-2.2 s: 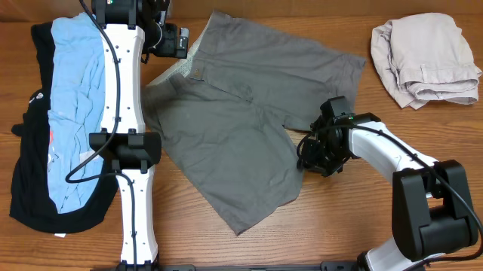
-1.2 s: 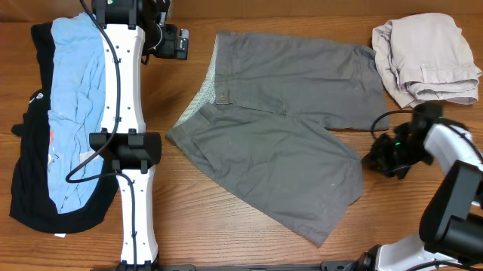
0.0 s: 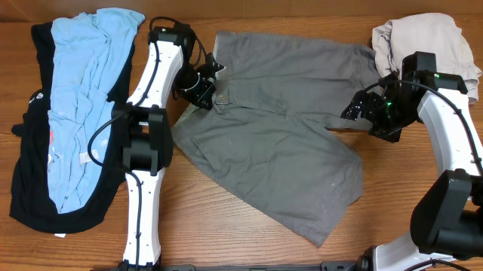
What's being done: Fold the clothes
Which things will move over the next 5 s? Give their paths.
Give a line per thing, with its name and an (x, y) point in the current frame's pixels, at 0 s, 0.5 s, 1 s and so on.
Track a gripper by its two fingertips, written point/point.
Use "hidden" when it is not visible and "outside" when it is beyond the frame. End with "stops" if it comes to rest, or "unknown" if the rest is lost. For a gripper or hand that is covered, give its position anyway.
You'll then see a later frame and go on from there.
gray shorts: (289, 121) (284, 119) (248, 113) (248, 113) (253, 114) (267, 114) (275, 114) stops
robot's left gripper: (211, 106)/(211, 106) (196, 97)/(196, 98) (153, 102)/(170, 97) (149, 74)/(174, 71) (142, 57)/(170, 56) (141, 58)/(169, 57) (137, 62)/(165, 61) (147, 79)/(177, 75) (153, 98)/(188, 90) (162, 134)/(188, 123) (173, 166)/(192, 153)
robot's right gripper: (341, 119)/(368, 133) (342, 117)/(369, 131) (335, 121)/(363, 134) (306, 154)/(330, 164) (317, 162)/(317, 162) (354, 142)/(354, 142) (364, 122)/(369, 125) (359, 142)/(379, 155) (352, 161)/(385, 190) (346, 162)/(376, 191) (344, 169)/(371, 198)

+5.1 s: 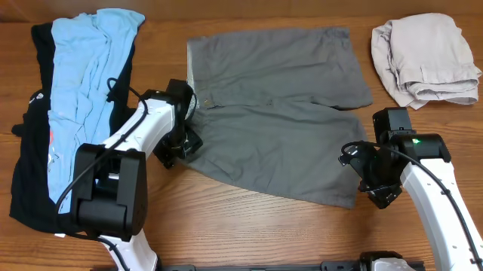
gray shorts: (275, 114) (276, 114) (277, 114) (277, 114) (276, 104) (270, 106) (270, 112) (272, 111) (270, 107) (266, 103) (260, 99)
robot's left gripper: (173, 165)/(191, 152) (186, 153)/(187, 153) (187, 151)/(187, 150) (187, 150)/(187, 149) (182, 154)/(183, 154) (169, 124)/(169, 124) (163, 143)/(163, 143) (159, 126)/(159, 126) (166, 105)/(167, 105) (153, 94)/(168, 80) (139, 88)/(172, 72)
robot's right gripper: (344, 169)/(371, 198) (347, 176)/(367, 201) (340, 191)/(350, 215) (342, 202)/(348, 219) (353, 204)/(353, 204) (389, 163)/(389, 163) (397, 139)/(397, 139) (364, 86)/(364, 86) (351, 78)/(352, 78) (343, 64)/(350, 67) (334, 67)/(365, 79)

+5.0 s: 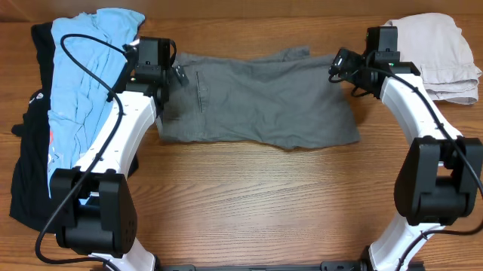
gray shorts: (260, 99) (260, 99) (260, 99) (266, 99) (246, 108) (228, 107) (243, 108) (265, 112) (266, 110) (267, 109) (263, 108)
robot's left gripper: (139, 88)/(172, 72) (131, 110)/(164, 96) (149, 112)/(175, 98) (189, 104)/(189, 104) (165, 112)/(165, 112) (154, 86)/(154, 86) (202, 77)/(202, 77) (265, 86)/(265, 86) (247, 86)/(281, 86) (182, 67)/(217, 61) (174, 68)/(211, 64)
robot's right gripper: (334, 67)/(365, 79) (332, 87)/(365, 95) (329, 92)/(362, 99) (326, 90)/(353, 95) (323, 85)/(323, 85) (295, 108)/(295, 108) (292, 115)/(292, 115) (292, 115)/(292, 115) (346, 52)/(367, 67) (304, 96)/(333, 106) (290, 107)/(319, 112)

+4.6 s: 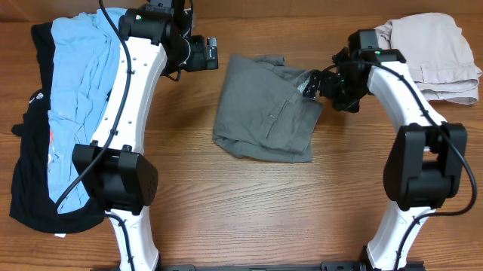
gray shorts: (267, 109) (263, 108) (258, 107) (267, 99) (305, 74) (354, 31) (412, 41) (421, 44) (425, 47) (429, 48) (429, 50)
robot's left gripper: (179, 68)/(215, 62) (174, 68)/(211, 64) (174, 68)/(211, 64) (175, 66)/(212, 62) (175, 65)/(212, 61) (175, 64)/(212, 60) (175, 64)/(212, 60) (176, 57)/(213, 53) stops
robot's right gripper: (303, 97)/(333, 106) (288, 107)/(316, 112) (282, 111)/(282, 111) (297, 87)/(298, 87) (324, 52)/(324, 52) outside outside outside (436, 50)/(443, 63) (462, 48)/outside (437, 1)/(472, 6)

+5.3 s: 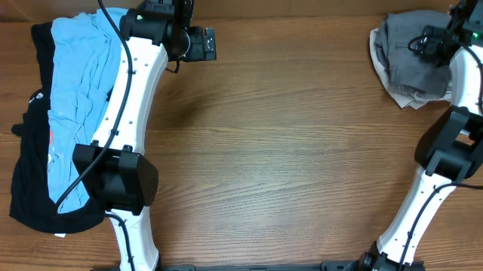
robot's right gripper: (424, 43)/(458, 50) (420, 45)/(453, 55) (405, 16)/(439, 24) (397, 31)/(429, 39) (463, 13)/outside (453, 51)/(481, 70) outside (370, 4)/(400, 24) (341, 14)/(370, 20) (333, 4)/outside (338, 36)/(385, 18)

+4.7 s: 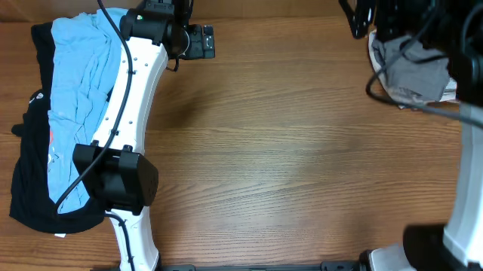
robot's left gripper: (172, 50)/(210, 47) (172, 50)/(210, 47) (172, 50)/(209, 46) (172, 50)/(209, 46) (172, 50)/(210, 46) (172, 50)/(209, 46) (132, 24)/(179, 22) (118, 117)/(162, 119) (124, 144)/(166, 146) (124, 157)/(165, 157) (123, 160)/(163, 158)
robot's right gripper: (340, 6)/outside (345, 67)/(392, 53) (349, 142)/(389, 139) (347, 150)/(385, 148) (345, 154)/(381, 153) stops

